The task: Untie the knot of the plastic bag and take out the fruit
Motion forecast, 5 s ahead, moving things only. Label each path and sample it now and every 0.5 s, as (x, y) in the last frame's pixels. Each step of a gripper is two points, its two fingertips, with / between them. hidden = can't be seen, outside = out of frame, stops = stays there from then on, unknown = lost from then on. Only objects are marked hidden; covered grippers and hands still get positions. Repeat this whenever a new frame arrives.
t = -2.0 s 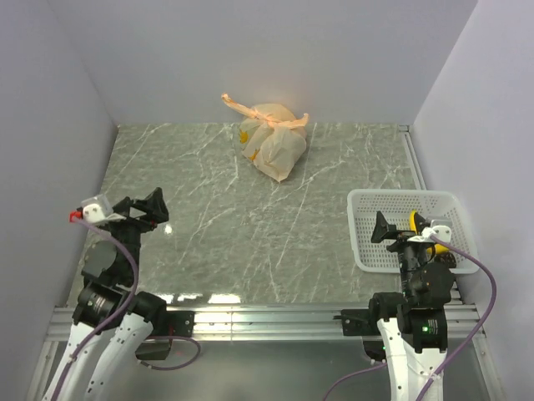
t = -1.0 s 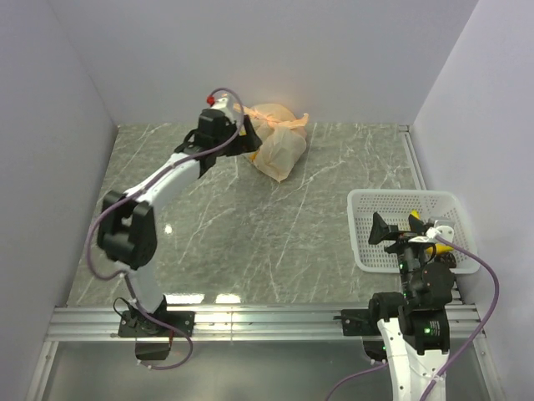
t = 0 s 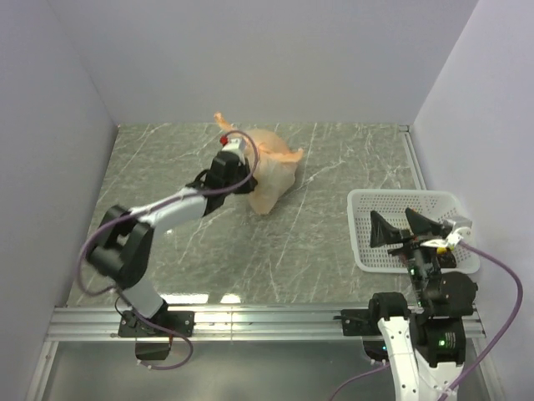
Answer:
translucent orange plastic bag: (267, 168) (257, 211) (253, 229) (252, 230) (251, 230) (254, 228) (255, 229) (254, 231) (254, 233) (252, 234) (249, 226)
orange fruit: hidden hidden hidden hidden hidden (275, 197) (274, 197) (263, 204) (263, 208) hidden hidden
robot's left gripper: (257, 182)/(257, 182) (257, 249)/(260, 249) (242, 225)/(263, 230) (221, 194)/(243, 197) (230, 208)/(251, 211) (232, 214)/(247, 214) (245, 220)/(246, 219) (215, 198)/(215, 198) (216, 203)/(216, 203) (212, 202)/(212, 202) (196, 195)/(196, 195)
robot's right gripper: (373, 209)/(405, 206) (322, 207)/(344, 204) (275, 230)/(297, 223) (248, 225)/(270, 216) (257, 228)/(257, 228) (266, 238)/(266, 238) (265, 240)/(265, 240) (295, 238)/(295, 238) (271, 227)/(292, 218) (258, 227)/(265, 224) (299, 228)/(299, 228)

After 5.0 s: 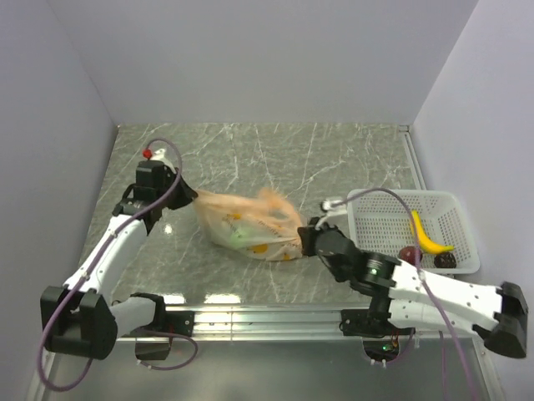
green toy watermelon: (239, 238) (238, 241) (238, 247) (238, 251) (240, 253) (240, 253) (240, 254) (240, 252) stops
robot's left gripper: (196, 195)/(196, 194) (191, 181)/(213, 172) (214, 232)/(237, 224) (220, 238)/(220, 238) (203, 225)/(222, 217) (223, 242)/(244, 235) (228, 234)/(246, 226) (222, 224)/(222, 224) (206, 223)/(206, 223) (212, 222)/(212, 222) (214, 222)/(214, 222)
robot's right gripper: (299, 228)/(299, 228) (287, 231)/(287, 231) (278, 231)/(278, 231) (294, 239)/(294, 239) (296, 246)/(296, 246) (290, 241)/(290, 241) (284, 249)/(284, 249) (301, 244)/(301, 244) (302, 239)/(310, 238) (268, 221)/(273, 217) (262, 224)/(273, 212)

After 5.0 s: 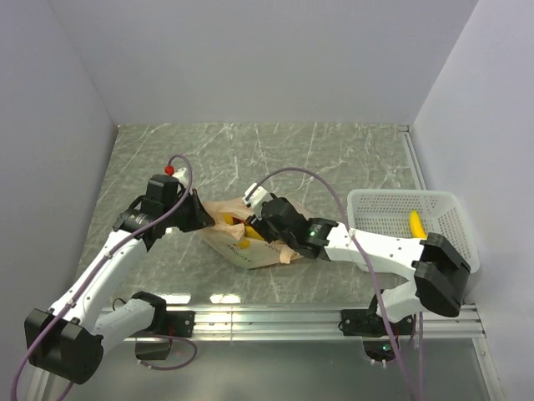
translucent orange plastic bag: (256, 231) (257, 230) (256, 229) (258, 229) (261, 226) (262, 228) (266, 229) stops
green toy watermelon: (244, 253) (244, 253) (244, 253) hidden (256, 245) (258, 247) (257, 249) (260, 250) (259, 255) (256, 253) (258, 250)
robot's left gripper: (214, 222)/(214, 222) (216, 232)/(223, 231) (230, 200)/(237, 204) (239, 238)/(253, 238) (229, 262)/(254, 261) (233, 259)/(257, 259) (231, 254)/(252, 252) (236, 255)/(238, 255) stops
robot's right gripper: (262, 224)/(273, 212) (277, 199)/(277, 199) (276, 200)/(276, 200) (281, 200)/(281, 200) (283, 192)/(296, 191) (261, 204)/(278, 193) (260, 260)/(272, 251) (271, 261)/(285, 253) (247, 255)/(266, 239) (242, 253)/(263, 237) (245, 258)/(262, 243)

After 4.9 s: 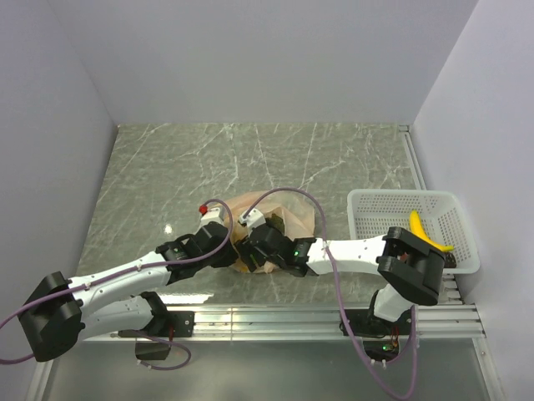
green toy watermelon: (257, 251) (263, 239) (287, 211) (387, 219) (375, 229) hidden hidden (375, 241) (375, 241) hidden hidden
robot's left gripper: (236, 255)/(237, 255) (234, 253)/(235, 253) (237, 252)/(238, 252) (239, 249)/(239, 249) (239, 248)/(240, 248) (239, 246)/(239, 245) (233, 245)/(233, 245) stops
robot's right gripper: (245, 257)/(261, 243) (252, 249)/(271, 232) (274, 203)/(299, 193) (387, 206)/(410, 223) (377, 203)/(403, 218) (297, 212)/(322, 202) (250, 244)/(264, 225) (251, 233)/(260, 218) (249, 229)/(258, 216) (256, 227)/(256, 227) (255, 242)/(266, 225)

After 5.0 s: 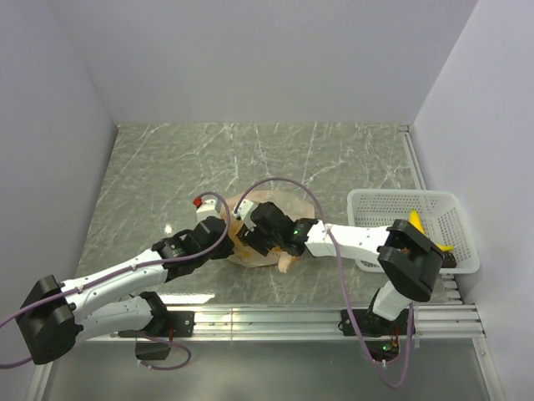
translucent orange plastic bag: (267, 227) (266, 224) (266, 225) (266, 225) (273, 221) (273, 221) (272, 221) (272, 221) (269, 221) (268, 218) (264, 213)
yellow pear: hidden hidden hidden (262, 216) (323, 195) (347, 191) (378, 218) (380, 222) (375, 215) stops
dull green netted melon: hidden (275, 213) hidden hidden (281, 213) (280, 211) (280, 211) (280, 210) (275, 207) (275, 205) (267, 201)
robot's left gripper: (232, 243)/(233, 243) (231, 247)/(232, 247) (231, 246)/(231, 246) (231, 244)/(231, 244) (233, 239)/(233, 239) (234, 235)/(234, 235) (236, 237)/(236, 237) (237, 238)/(238, 238) (242, 229)/(243, 229) (243, 224)/(244, 224) (245, 229)/(247, 229)
robot's right gripper: (256, 243)/(267, 225) (256, 238)/(268, 219) (259, 239)/(269, 222) (257, 224)/(271, 207) (326, 194)/(347, 192) (337, 196)/(356, 197) (399, 209)/(417, 232) (362, 188)/(385, 199) (257, 224)/(277, 208) (275, 199)/(299, 190) (260, 207)/(281, 199)

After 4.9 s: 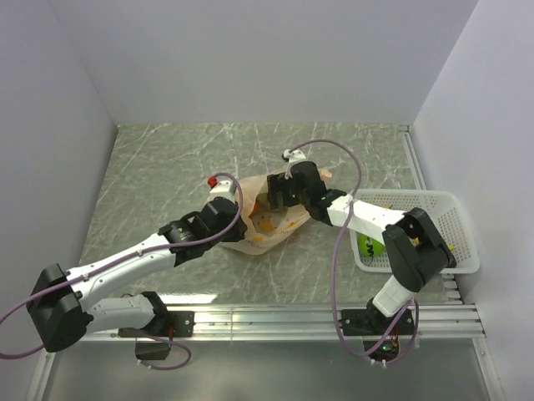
translucent orange plastic bag: (267, 214) (256, 211) (257, 210) (258, 206) (258, 205) (257, 212) (253, 213) stops
yellow oval mango: hidden hidden hidden hidden hidden hidden (223, 220) hidden (240, 214) (313, 202) (390, 190)
orange fruit: (251, 206) hidden hidden (240, 204) (245, 202) hidden hidden hidden (234, 202) stops
dull green netted melon: (270, 200) (260, 201) (257, 200) (259, 198) (265, 195) (272, 203) (268, 203) (265, 203) (263, 198) stops
robot's left gripper: (244, 227)/(246, 227) (242, 229)/(244, 229) (236, 226)/(239, 226) (231, 220)/(232, 220) (223, 234)/(223, 234) (214, 243)/(214, 243) (216, 249)/(216, 249) (218, 250)/(218, 250) (215, 241)/(215, 241) (218, 238)/(218, 238) (220, 241)/(220, 241)
robot's right gripper: (268, 198)/(291, 191) (245, 244)/(261, 229) (265, 212)/(285, 200) (272, 194)/(293, 187) (239, 212)/(254, 201) (222, 234)/(237, 223) (210, 218)/(231, 210) (209, 217)/(223, 212) (228, 225)/(242, 217) (286, 197)/(304, 192) (388, 202)/(410, 222)

